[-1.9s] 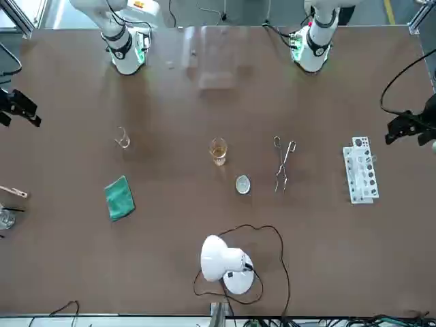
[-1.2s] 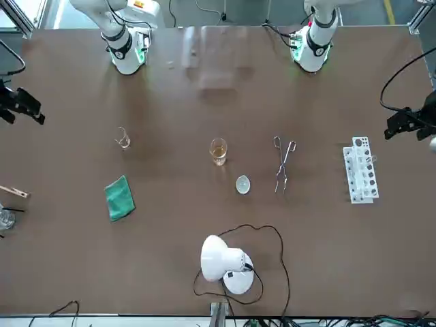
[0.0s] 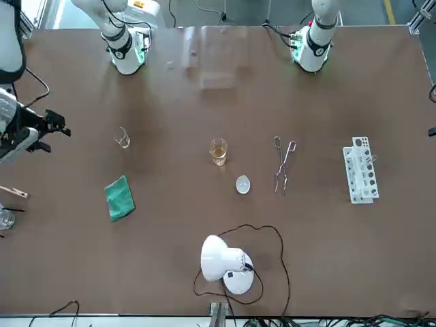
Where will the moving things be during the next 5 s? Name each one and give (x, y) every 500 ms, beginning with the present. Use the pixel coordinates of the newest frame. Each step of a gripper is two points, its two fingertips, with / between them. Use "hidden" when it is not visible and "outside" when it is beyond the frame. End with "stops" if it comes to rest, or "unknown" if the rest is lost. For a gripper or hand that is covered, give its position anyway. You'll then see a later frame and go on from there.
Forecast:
left gripper: (70, 135)/(50, 151) (79, 136)/(63, 155) (87, 136)/(77, 158) (95, 137)/(90, 161) (105, 132)/(100, 156) (114, 127)/(110, 151) (120, 125)/(117, 148) (121, 125)/(119, 147) (125, 126)/(122, 149) (129, 127)/(126, 150) (131, 128)/(129, 150)
right gripper: (429, 134)/(435, 157) (412, 141)/(419, 166) (394, 149)/(401, 174) (377, 156)/(384, 183) (373, 156)/(378, 181) (368, 155)/(373, 179) (365, 156)/(369, 176) (364, 157)/(367, 175) (363, 159)/(365, 173) (362, 162)/(364, 170) (363, 161)/(364, 168)

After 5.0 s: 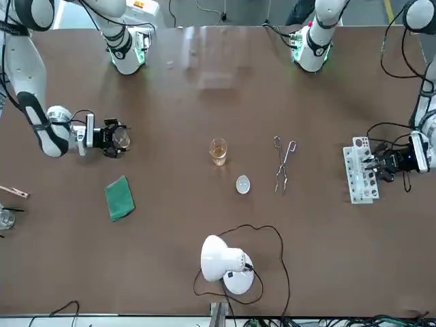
small clear glass beaker: (123, 138) (123, 138) (123, 138) (123, 138) (122, 138) (123, 138) (132, 142) (143, 145) (155, 147) stops
glass test tube: (368, 162) (370, 162) (373, 162) (371, 162) (354, 165) (328, 174) (294, 177) (264, 175) (243, 167) (238, 161) (234, 155)
left gripper: (131, 128)/(129, 150) (131, 129)/(129, 150) (133, 130)/(131, 149) (134, 132)/(132, 148) (134, 134)/(133, 146) (135, 136)/(134, 146) (144, 139)/(143, 150) (154, 142)/(153, 153) (164, 145)/(163, 155) stops
right gripper: (363, 161)/(364, 168) (367, 157)/(369, 163) (371, 155)/(373, 162) (368, 155)/(369, 162) (348, 160)/(349, 168) (321, 169)/(321, 178) (286, 173)/(287, 180) (256, 171)/(256, 179) (234, 163)/(234, 171) (228, 156)/(228, 164) (221, 149)/(221, 157)

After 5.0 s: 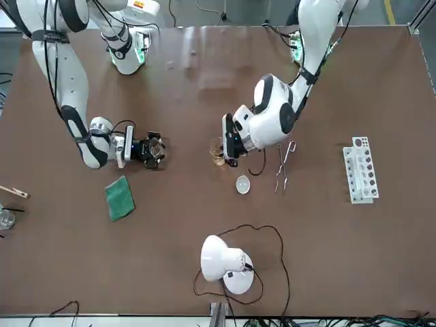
glass test tube: (234, 155) (236, 154) (238, 154) (238, 152) (238, 150) (239, 148) (240, 146) stops
right gripper: (221, 149)/(221, 157) (224, 150)/(225, 157) (226, 151)/(227, 157) (228, 149)/(228, 156) (229, 148)/(229, 155) (229, 146)/(230, 153) (230, 145)/(231, 152) stops

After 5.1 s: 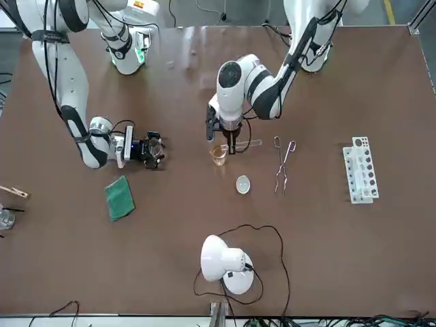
small clear glass beaker: (155, 149) (159, 149) (175, 148) (191, 142) (204, 133) (216, 126) (223, 123) (224, 123) stops
glass test tube: (242, 144) (272, 168) (320, 197) (346, 189) (365, 168) (374, 164) (374, 163) (373, 161) (372, 159) stops
left gripper: (166, 146)/(164, 157) (168, 146)/(167, 157) (185, 145)/(183, 156) (200, 140)/(198, 151) (214, 131)/(211, 142) (226, 124)/(224, 135) (233, 120)/(231, 131) stops
right gripper: (232, 144)/(232, 151) (260, 168)/(261, 175) (298, 191)/(298, 200) (330, 185)/(331, 193) (358, 160)/(359, 169) (372, 157)/(373, 165) (373, 157)/(374, 164) (371, 155)/(372, 162) (370, 153)/(372, 160) (369, 152)/(371, 159) (367, 153)/(369, 160)

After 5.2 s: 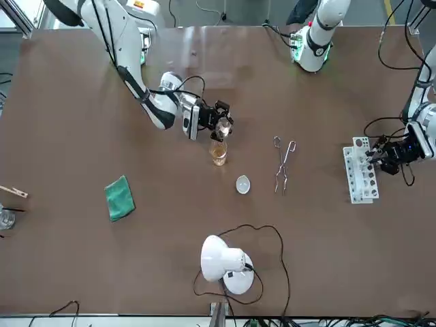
small clear glass beaker: (223, 127) (223, 126) (223, 127) (223, 129) (222, 132) (222, 134) (221, 135) (221, 137) (220, 140) stops
left gripper: (233, 123)/(231, 132) (234, 122)/(231, 131) (234, 123)/(231, 132) (233, 125)/(231, 133) (233, 128)/(230, 134) (232, 129)/(229, 135) (231, 130)/(229, 136) (230, 132)/(228, 137) (230, 134)/(228, 138) stops
right gripper: (366, 154)/(368, 161) (366, 154)/(368, 161) (366, 156)/(368, 163) (365, 158)/(367, 165) (365, 159)/(367, 166) (366, 159)/(368, 166) (366, 159)/(368, 167) (365, 160)/(367, 168) (363, 161)/(365, 170) (364, 160)/(368, 173) (373, 154)/(380, 175)

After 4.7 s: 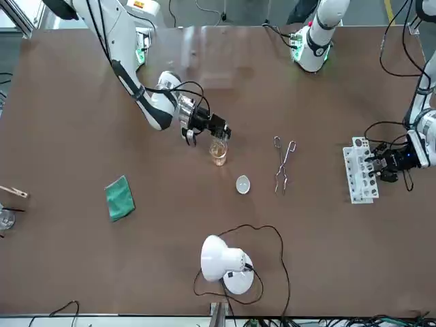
small clear glass beaker: (220, 141) (220, 141) (220, 140) (220, 139) (220, 139) (220, 139) (218, 142) (218, 140) (219, 133) (218, 129) (205, 138)
left gripper: (230, 135)/(228, 139) (230, 136)/(228, 139) (228, 136)/(228, 140) (229, 134)/(228, 139) (229, 134)/(229, 139) (229, 134)/(228, 139) (227, 137)/(225, 142) (227, 136)/(221, 142) (229, 129)/(218, 140) (228, 126)/(215, 142) (214, 136)/(202, 153)
right gripper: (364, 160)/(369, 174) (378, 149)/(388, 175) (405, 136)/(417, 164) (408, 133)/(419, 165) (395, 133)/(409, 166) (376, 132)/(396, 163) (373, 129)/(398, 155) (379, 131)/(410, 151) (370, 130)/(403, 140) (377, 130)/(411, 137) (379, 127)/(414, 135)

